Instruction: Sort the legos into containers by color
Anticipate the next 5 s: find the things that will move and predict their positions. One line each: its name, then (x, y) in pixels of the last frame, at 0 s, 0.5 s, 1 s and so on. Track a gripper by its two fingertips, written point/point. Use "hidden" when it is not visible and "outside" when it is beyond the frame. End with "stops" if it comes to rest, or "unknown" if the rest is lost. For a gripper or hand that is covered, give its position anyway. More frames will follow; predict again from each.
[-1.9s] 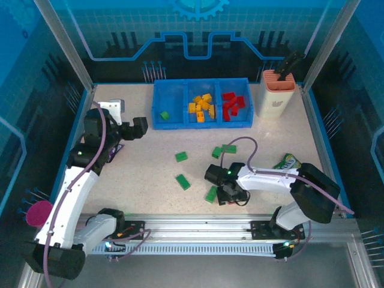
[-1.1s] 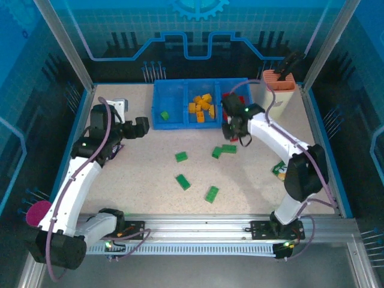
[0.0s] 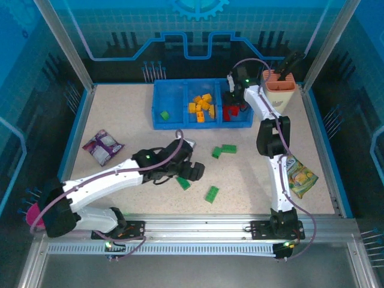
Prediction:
long green lego brick: (212, 194) hidden hidden hidden hidden hidden hidden hidden (172, 108) stops
robot's left gripper: (179, 161)/(199, 169) (196, 183)/(214, 193) (202, 188)/(217, 197) (208, 193)/(214, 196) (180, 123)/(187, 124) (162, 102)/(167, 102) (168, 102)/(174, 102) (163, 101)/(174, 101) (176, 109)/(189, 113) (203, 142)/(214, 150) (206, 143)/(218, 151)
robot's right gripper: (227, 103)/(234, 102) (227, 100)/(236, 99) (228, 94)/(238, 92) (230, 90)/(241, 89) (238, 121)/(250, 119) (237, 131)/(249, 130) (236, 130)/(249, 129) (236, 117)/(250, 114) (242, 113)/(258, 111) (249, 121)/(270, 122) (247, 121)/(267, 122)

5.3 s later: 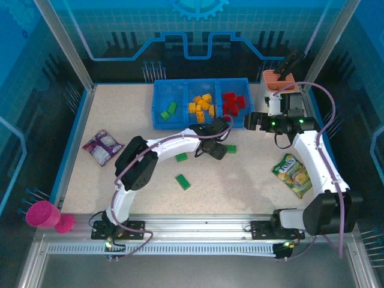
robot's left gripper: (208, 145)/(220, 153) (214, 151)/(221, 155) (198, 143)/(203, 146) (169, 101)/(175, 102) (169, 106)/(175, 106) (163, 104)/(173, 103) (196, 113)/(206, 121) (217, 137)/(223, 150) (231, 142)/(234, 156) (231, 144)/(233, 157) (227, 156)/(229, 162)
robot's right gripper: (247, 121)/(267, 123) (247, 121)/(266, 123) (246, 121)/(266, 123) (245, 124)/(264, 126) (242, 127)/(260, 128) (235, 131)/(253, 132) (238, 131)/(257, 131) (245, 124)/(266, 124) (242, 125)/(262, 124) (240, 119)/(259, 118) (240, 117)/(259, 116)

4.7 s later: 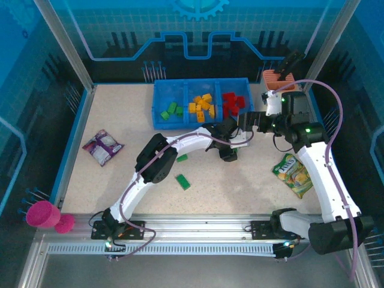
long green lego brick: (230, 149) hidden hidden hidden hidden (165, 105) hidden (163, 104) stops
robot's left gripper: (230, 147)/(233, 158) (218, 165)/(221, 170) (181, 119)/(187, 122) (173, 98)/(179, 99) (164, 98)/(171, 97) (161, 105)/(171, 105) (168, 139)/(179, 146) (174, 148)/(184, 157) (178, 152)/(186, 160) (178, 155)/(183, 158) (165, 93)/(171, 93)
robot's right gripper: (240, 119)/(259, 118) (239, 116)/(259, 116) (238, 120)/(257, 121) (235, 126)/(254, 127) (232, 122)/(251, 123) (229, 121)/(247, 121) (226, 120)/(245, 118) (225, 120)/(243, 118) (225, 122)/(244, 120) (226, 122)/(245, 120) (224, 119)/(242, 118)

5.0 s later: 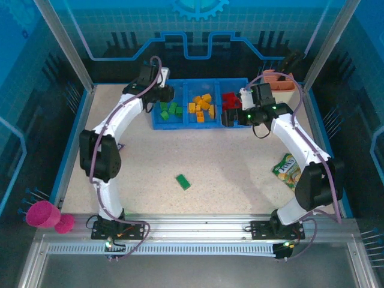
long green lego brick: (183, 182) (183, 182) (183, 182) (183, 182) (183, 182) (183, 182) (182, 183) (178, 171) (175, 144) (171, 115) (168, 104)
robot's left gripper: (165, 93)/(171, 94) (173, 95)/(178, 95) (172, 95)/(179, 95) (163, 103)/(172, 103) (165, 157)/(177, 155) (172, 178)/(184, 173) (175, 183)/(186, 179) (176, 179)/(182, 176) (159, 108)/(164, 105) (165, 101)/(170, 98) (165, 98)/(173, 95)
robot's right gripper: (224, 119)/(242, 118) (222, 118)/(240, 116) (223, 118)/(241, 117) (224, 123)/(242, 121) (224, 122)/(242, 121) (222, 127)/(239, 126) (224, 125)/(240, 124) (224, 125)/(241, 124) (223, 128)/(240, 126) (224, 125)/(241, 123) (223, 122)/(241, 118)

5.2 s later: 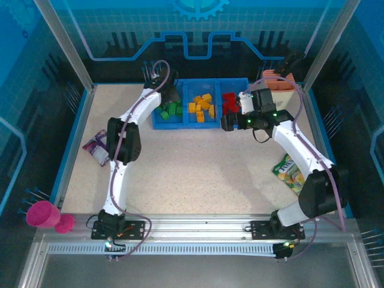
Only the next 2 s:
robot's left gripper: (163, 99)/(173, 96) (134, 104)/(152, 102) (117, 141)/(139, 139) (126, 141)/(147, 141) (126, 132)/(146, 133)
robot's right gripper: (223, 122)/(242, 119) (229, 125)/(249, 119) (232, 139)/(251, 131) (237, 135)/(256, 128) (244, 141)/(263, 137)

